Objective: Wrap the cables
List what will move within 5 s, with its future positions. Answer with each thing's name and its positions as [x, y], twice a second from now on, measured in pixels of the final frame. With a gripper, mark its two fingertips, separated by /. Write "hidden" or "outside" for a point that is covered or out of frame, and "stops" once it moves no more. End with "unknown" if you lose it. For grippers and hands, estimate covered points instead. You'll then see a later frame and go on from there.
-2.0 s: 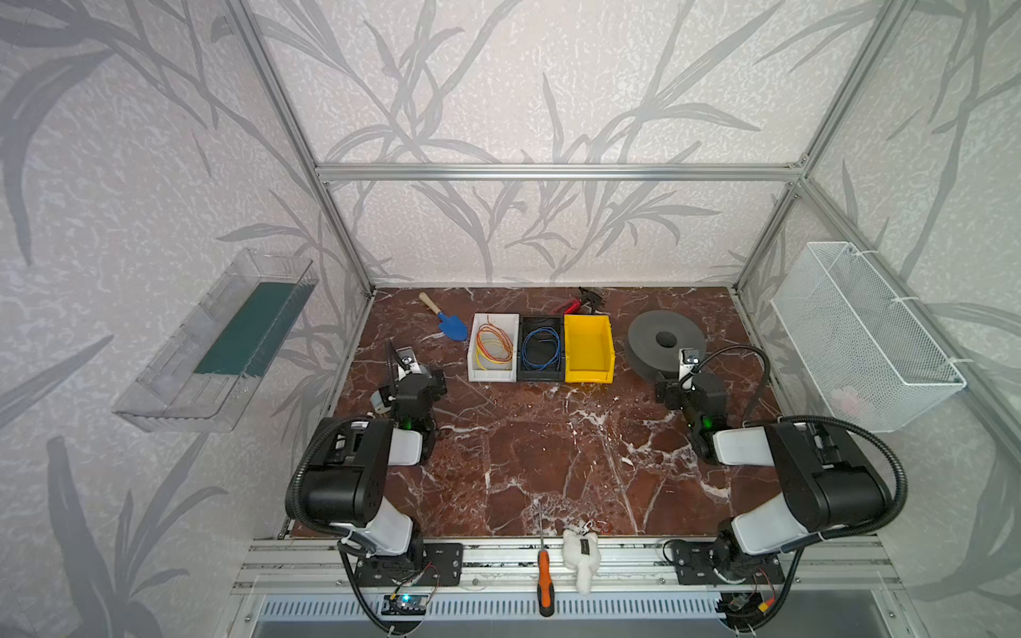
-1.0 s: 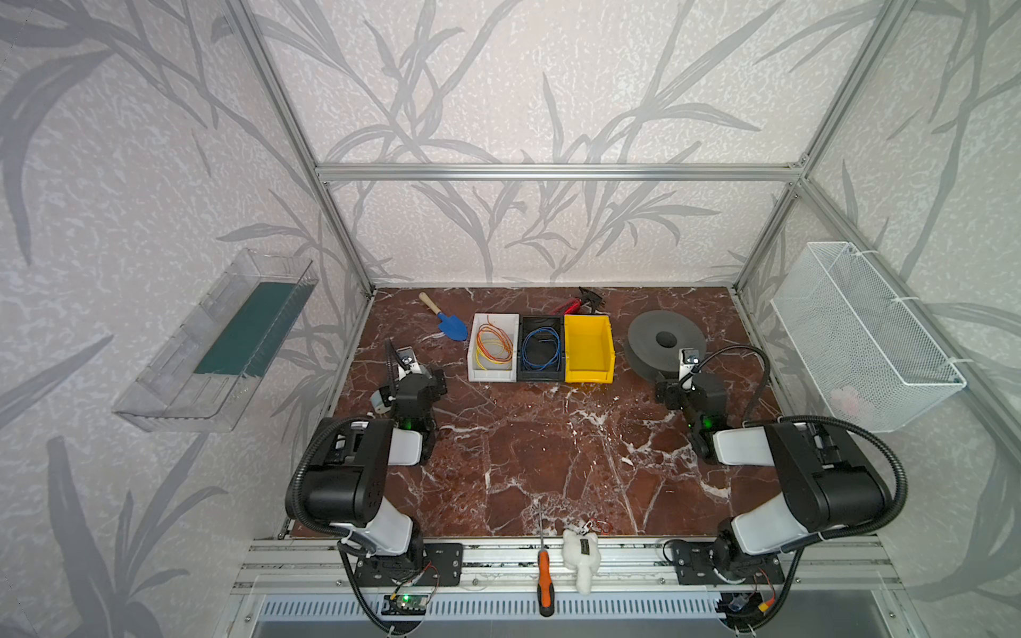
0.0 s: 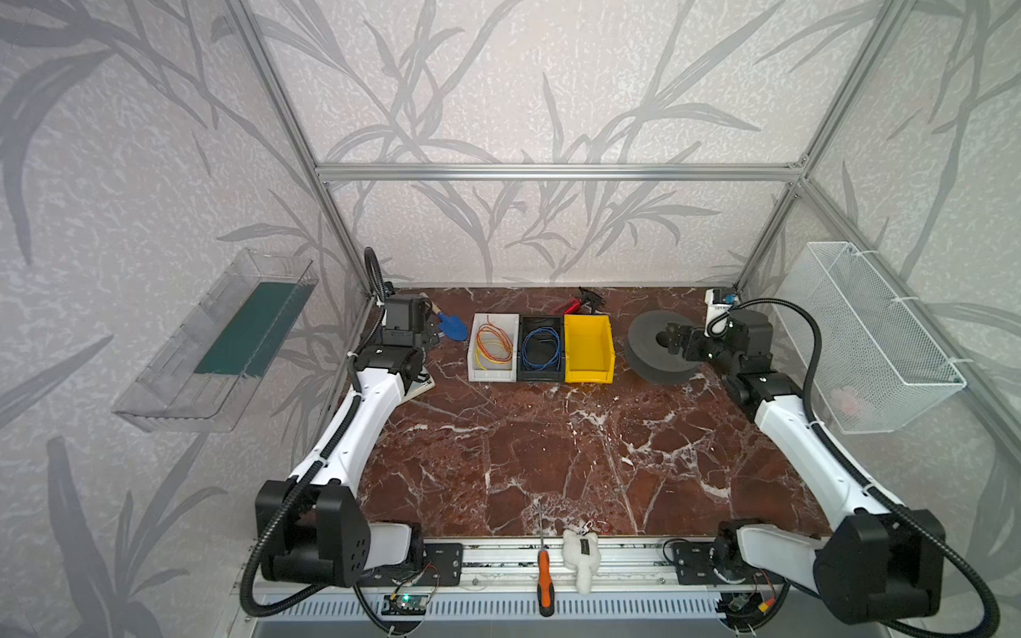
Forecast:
grey spool: [665, 345] [665, 345] [665, 345] [665, 345] [659, 341] [659, 341] [665, 338] [678, 364] [619, 389] [549, 432] [550, 423]
robot's left gripper: [378, 335]/[419, 322] [406, 336]/[448, 327] [420, 345]/[460, 337] [423, 337]/[462, 330] [427, 330]/[465, 324] [431, 328]/[468, 323] [431, 330]/[468, 324] [437, 332]/[472, 327] [449, 333]/[483, 328] [441, 344]/[476, 337] [446, 347]/[480, 340]
robot's right gripper: [667, 323]/[704, 325] [676, 361]/[704, 377] [675, 370]/[696, 395] [679, 360]/[694, 384] [680, 346]/[686, 362] [679, 345]/[683, 354] [688, 339]/[688, 339] [698, 357]/[698, 357] [641, 371]/[641, 371] [561, 406]/[562, 406] [569, 402]/[569, 402]

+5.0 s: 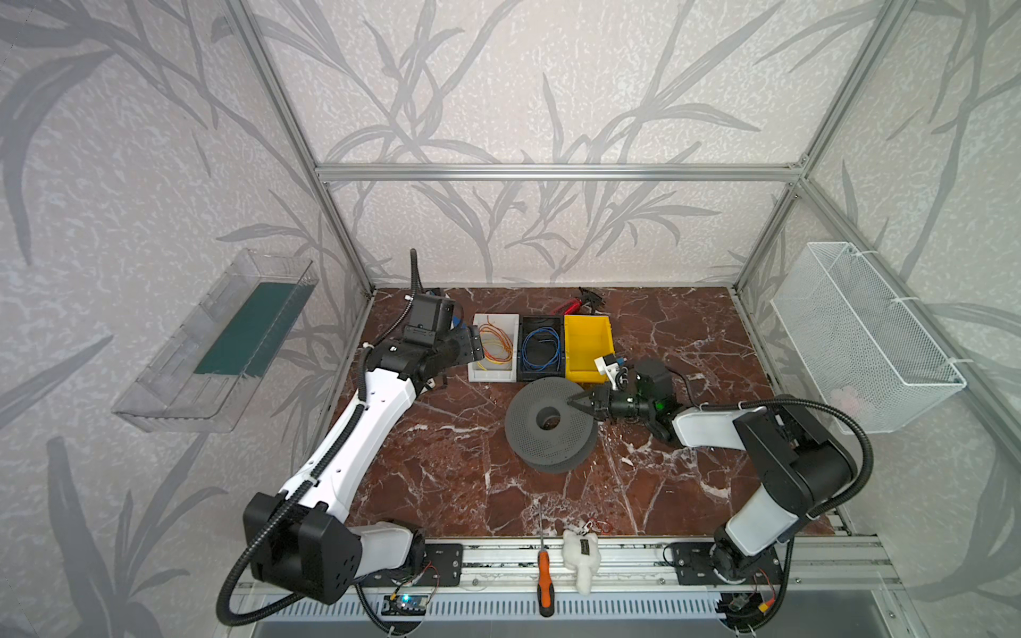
robot's left gripper: [446, 347]/[480, 340] [447, 350]/[482, 343] [485, 351]/[513, 346] [530, 328]/[549, 320] [545, 336]/[561, 328] [549, 335]/[561, 328] [553, 328]/[558, 325] [553, 328]/[554, 328] [547, 334]/[558, 327] [553, 329]/[561, 323] [557, 328]/[557, 327]
robot's right gripper: [569, 402]/[569, 402] [576, 417]/[586, 422] [602, 395]/[619, 395] [606, 394]/[624, 394] [608, 396]/[626, 396] [612, 396]/[630, 395] [613, 395]/[632, 394] stops

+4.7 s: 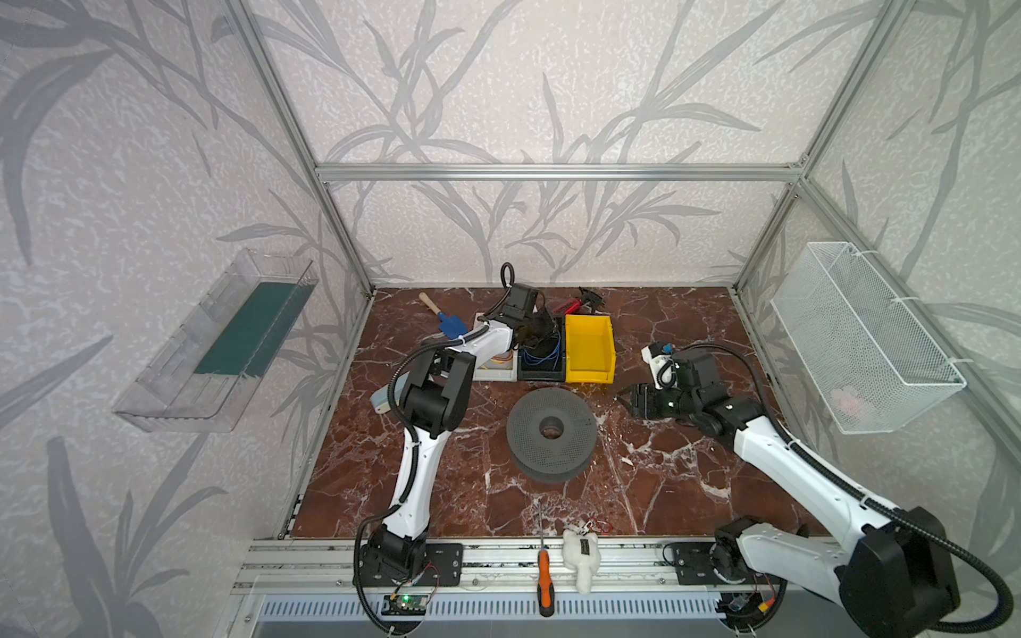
blue cable: [541, 345] [539, 337] [538, 329] [550, 330] [562, 336] [569, 352] [571, 353] [577, 351] [586, 349] stops
robot's left gripper: [555, 328]/[559, 325] [556, 324]/[556, 324] [554, 307]/[554, 307] [564, 294]/[564, 294] [580, 330]/[580, 330] [582, 341]/[582, 341] [585, 353]/[585, 353] [580, 354]/[580, 354] [559, 357]/[559, 357] [547, 351]/[547, 351] [561, 347]/[561, 347]
robot's right gripper: [618, 395]/[638, 394] [620, 393]/[639, 392] [625, 388]/[645, 387] [617, 362]/[634, 355] [576, 408]/[587, 385] [585, 409]/[599, 385] [562, 406]/[574, 385] [583, 393]/[583, 393] [670, 368]/[670, 368] [684, 375]/[684, 375] [654, 374]/[672, 370]

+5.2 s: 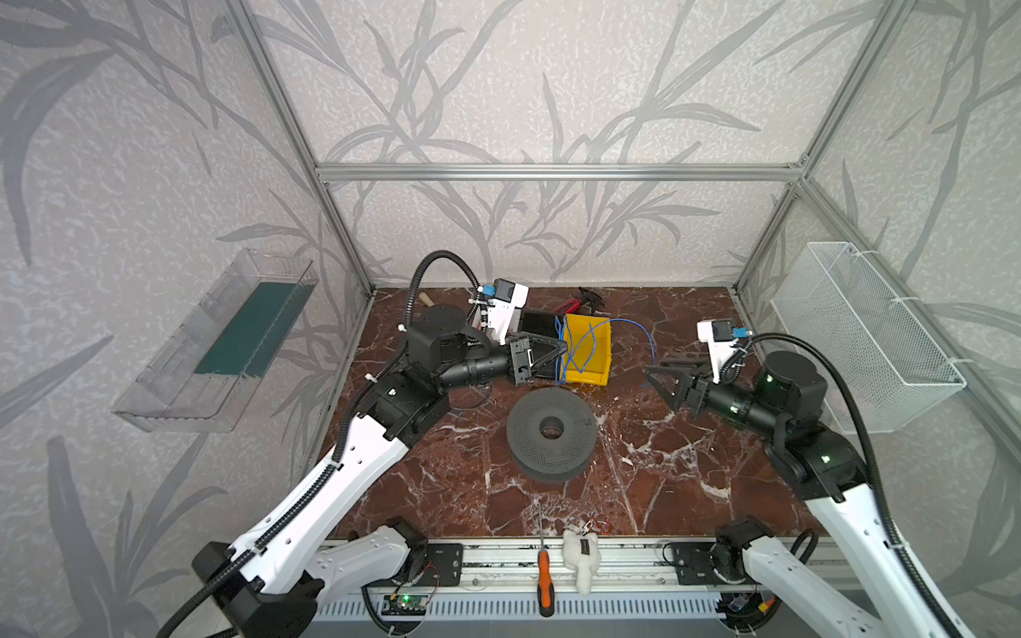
blue cable: [587, 346] [579, 357] [576, 356] [572, 356] [568, 356] stops
robot's left gripper: [567, 347]/[567, 347] [571, 354]/[571, 354] [568, 355]/[568, 355] [567, 357]/[567, 357] [569, 359]/[570, 360] [549, 359]/[562, 366] [558, 360]/[568, 364] [570, 342]/[582, 346] [579, 335]/[587, 338] stops
robot's right gripper: [645, 369]/[660, 362] [585, 360]/[597, 348] [587, 351]/[594, 343] [588, 358]/[603, 343] [579, 352]/[579, 352] [581, 349]/[582, 349] [570, 353]/[571, 353] [567, 358]/[567, 358] stops

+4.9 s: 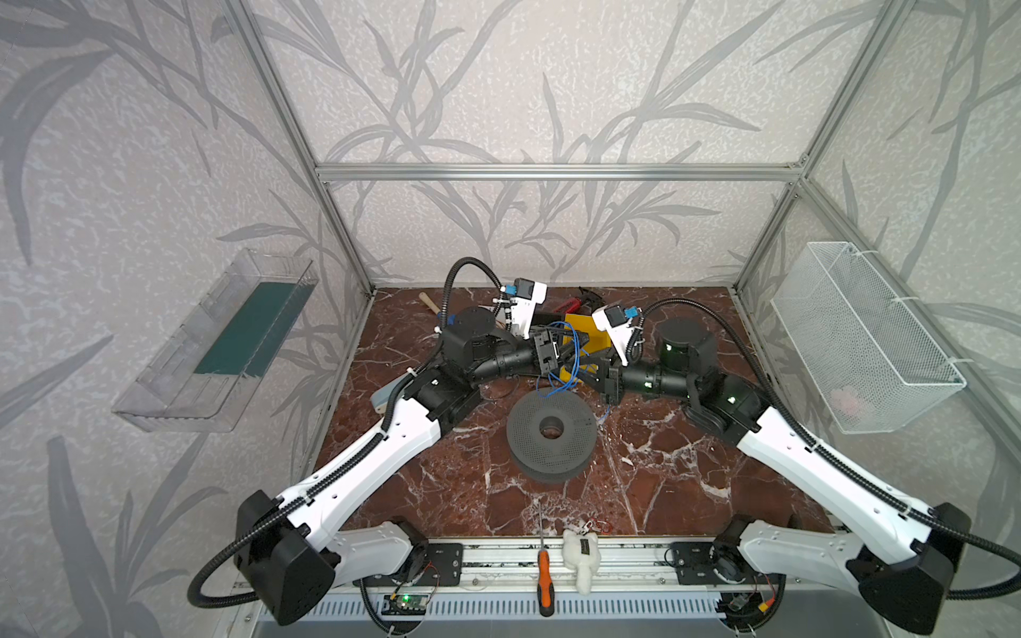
blue cable: [563, 359] [563, 360] [558, 364] [557, 365] [555, 367] [554, 370] [566, 359] [571, 359] [552, 363] [538, 359] [538, 356]
robot's left gripper: [580, 335]/[586, 336] [585, 336]/[586, 336] [584, 336]/[584, 336] [575, 334]/[575, 334] [577, 342]/[577, 342] [569, 351]/[569, 351] [513, 365]/[513, 365] [458, 359]/[458, 359] [496, 362]/[496, 362] [524, 356]/[524, 356] [536, 352]/[536, 352]
robot's right gripper: [566, 367]/[566, 367] [567, 364]/[567, 364] [562, 372]/[574, 358] [612, 374]/[632, 355] [581, 393]/[602, 381] [581, 383]/[581, 383] [673, 366]/[673, 366] [690, 384]/[690, 384] [649, 390]/[662, 393] [632, 366]/[652, 360] [557, 370]/[576, 358]

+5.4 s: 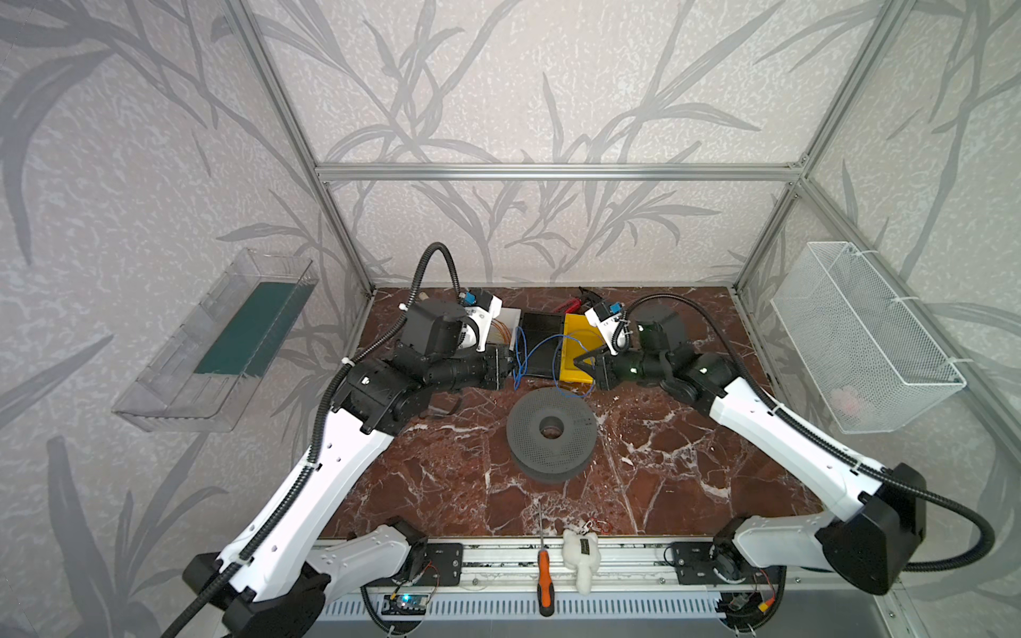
blue cable: [539, 356] [563, 357] [572, 360] [562, 355] [548, 347] [528, 349] [531, 351] [547, 352] [586, 348] stops
robot's left gripper: [520, 357]/[521, 357] [478, 349]/[478, 349] [477, 350]/[477, 350] [513, 349]/[513, 349] [528, 338]/[528, 338] [531, 343]/[531, 343] [525, 343]/[525, 343] [517, 354]/[517, 354] [472, 332]/[472, 332] [454, 300]/[454, 300] [432, 287]/[432, 286]
robot's right gripper: [574, 361]/[574, 361] [641, 363]/[641, 363] [644, 369]/[644, 369] [594, 394]/[609, 385] [584, 385]/[603, 359] [524, 389]/[540, 363] [527, 371]/[527, 371] [566, 362]/[566, 362] [638, 341]/[638, 341] [633, 349]/[633, 349] [623, 346]/[623, 346]

